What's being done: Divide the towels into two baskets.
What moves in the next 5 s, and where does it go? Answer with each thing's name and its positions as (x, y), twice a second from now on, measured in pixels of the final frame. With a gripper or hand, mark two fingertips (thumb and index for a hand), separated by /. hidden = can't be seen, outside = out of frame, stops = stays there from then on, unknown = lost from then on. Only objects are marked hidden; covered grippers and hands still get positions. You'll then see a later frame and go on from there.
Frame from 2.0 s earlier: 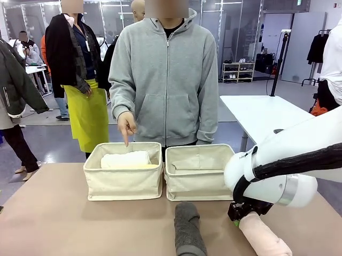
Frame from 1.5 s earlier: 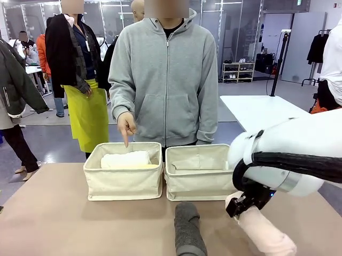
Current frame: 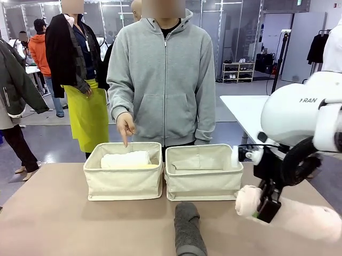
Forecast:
rolled pale pink towel: (289, 214) (246, 175) (194, 152) (156, 147) (143, 146) (131, 146) (128, 152) (130, 162) hidden hidden hidden
robot's right gripper: (255, 216)/(255, 222) (221, 184)/(223, 190) (170, 162)/(172, 167) (139, 156)/(140, 161) (120, 152)/(121, 156) (110, 151)/(110, 156) (114, 144)/(112, 160) (117, 145)/(114, 161) stops

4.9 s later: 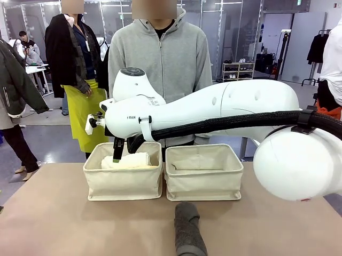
human hand on the right: outside outside outside outside outside outside outside outside (198, 141)/(204, 148) (199, 134)/(208, 150) (198, 135)/(207, 151)
robot's right gripper: (118, 145)/(115, 161) (118, 143)/(115, 159) (145, 145)/(137, 158) (179, 156)/(167, 162) (205, 170)/(195, 167) (257, 189)/(250, 177) (310, 190)/(306, 169) outside stops

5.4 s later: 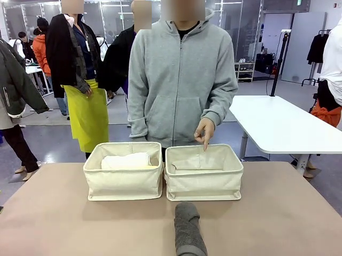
rolled dark gray towel: (190, 233) (190, 233) (190, 233) (190, 233) (190, 233) (190, 233) (190, 233) (190, 233) (194, 222) (201, 204) (204, 187)
robot's right gripper: outside (316, 199)/(310, 175) (244, 202)/(227, 181) (206, 228)/(182, 213) (202, 248)/(175, 240) (207, 244)/(179, 240) (198, 237)/(171, 234) (191, 242)/(176, 240) (190, 238)/(178, 236) (200, 209)/(188, 212) (208, 201)/(198, 207)

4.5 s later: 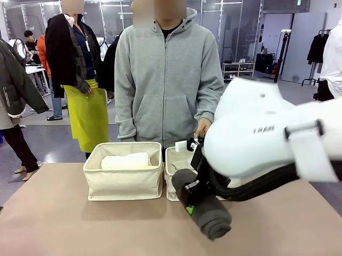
rolled dark gray towel: (201, 204) (204, 187) (206, 170) (208, 154) (206, 144) (205, 148) (204, 151) (204, 158) (204, 165) (204, 168) (205, 172)
robot's right gripper: (200, 209)/(188, 212) (208, 201)/(198, 207) (209, 190)/(201, 198) (210, 154)/(208, 163) (207, 144)/(207, 152) (205, 151)/(206, 158) (205, 150)/(206, 157) (204, 160)/(206, 170) (205, 158)/(207, 172) stops

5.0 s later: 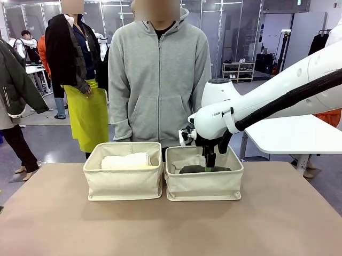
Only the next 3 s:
robot's right gripper: (204, 156)/(206, 171) (204, 156)/(207, 171) (213, 157)/(214, 171) (255, 156)/(253, 167) (312, 184)/(322, 180) outside outside

